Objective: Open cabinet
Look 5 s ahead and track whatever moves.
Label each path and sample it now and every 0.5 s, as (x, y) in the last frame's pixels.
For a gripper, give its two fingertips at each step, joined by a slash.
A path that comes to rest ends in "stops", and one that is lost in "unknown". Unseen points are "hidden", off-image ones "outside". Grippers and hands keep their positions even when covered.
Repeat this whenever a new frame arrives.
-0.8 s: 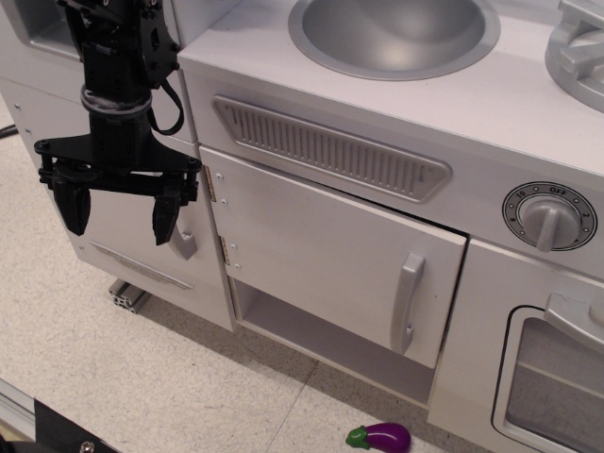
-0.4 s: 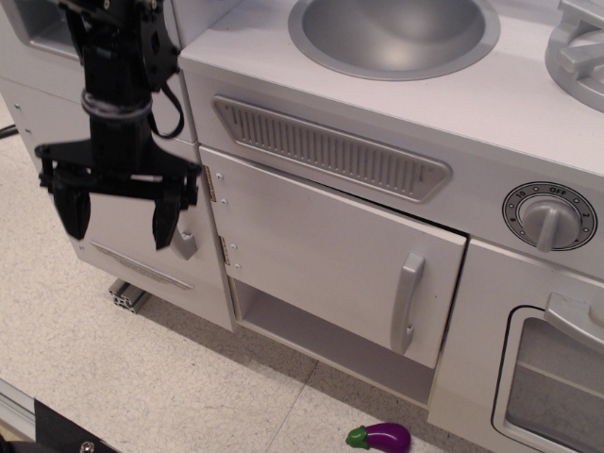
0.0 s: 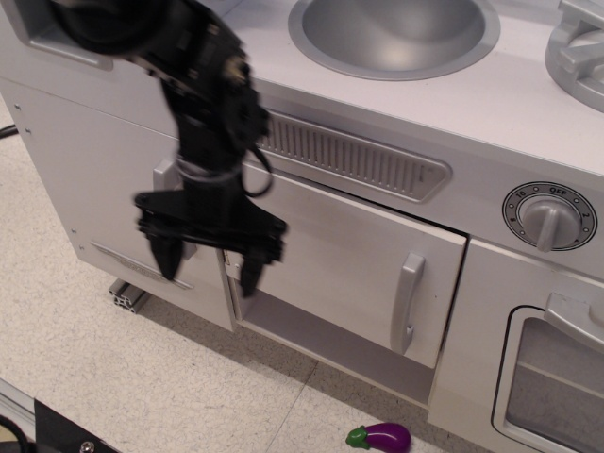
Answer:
white cabinet door with gray handle: (330, 256) (330, 256) (330, 256) (330, 256) (330, 256) (317, 272) (307, 284) (302, 289) (297, 294) (280, 297) (211, 302)
black robot gripper: (170, 279)/(247, 296) (274, 299)/(349, 321) (361, 307)/(435, 330) (363, 295)/(434, 318) (383, 298)/(418, 310) (358, 327)/(386, 338) (340, 331)/(371, 345) (332, 299)/(379, 319) (323, 266)/(388, 294) (317, 266)/(382, 296) (254, 272)/(319, 297)

